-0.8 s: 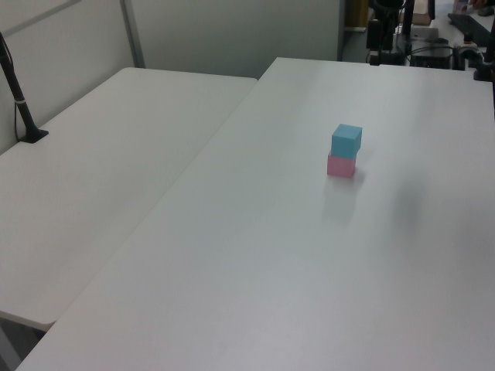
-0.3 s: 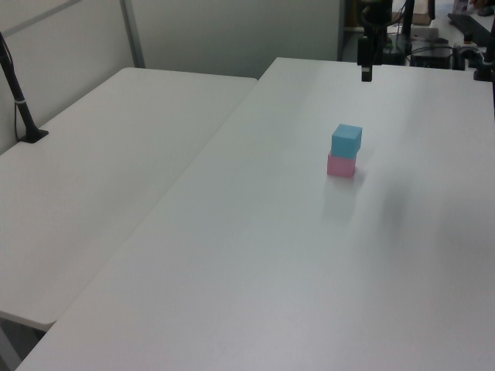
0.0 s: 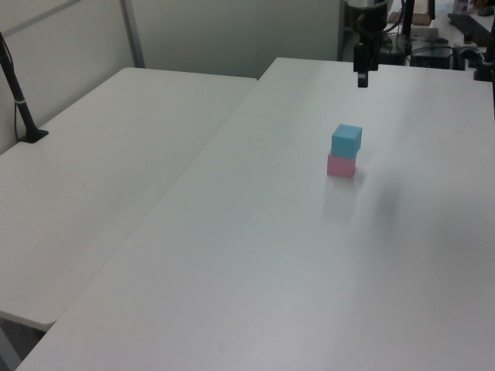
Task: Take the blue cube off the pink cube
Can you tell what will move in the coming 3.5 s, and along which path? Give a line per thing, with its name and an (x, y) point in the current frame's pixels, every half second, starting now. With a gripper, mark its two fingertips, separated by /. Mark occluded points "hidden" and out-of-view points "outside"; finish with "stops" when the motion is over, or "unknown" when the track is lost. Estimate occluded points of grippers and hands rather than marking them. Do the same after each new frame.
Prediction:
blue cube: (346, 141) (346, 141) (346, 141) (348, 131) (371, 101) (395, 99) (402, 106) (402, 108)
gripper: (373, 72)/(364, 88) (359, 101)/(350, 118) (356, 126)/(348, 145) (351, 135)/(345, 147) (375, 93)/(370, 105) (405, 87)/(404, 99) (406, 102)/(406, 117) (406, 83)/(401, 101)

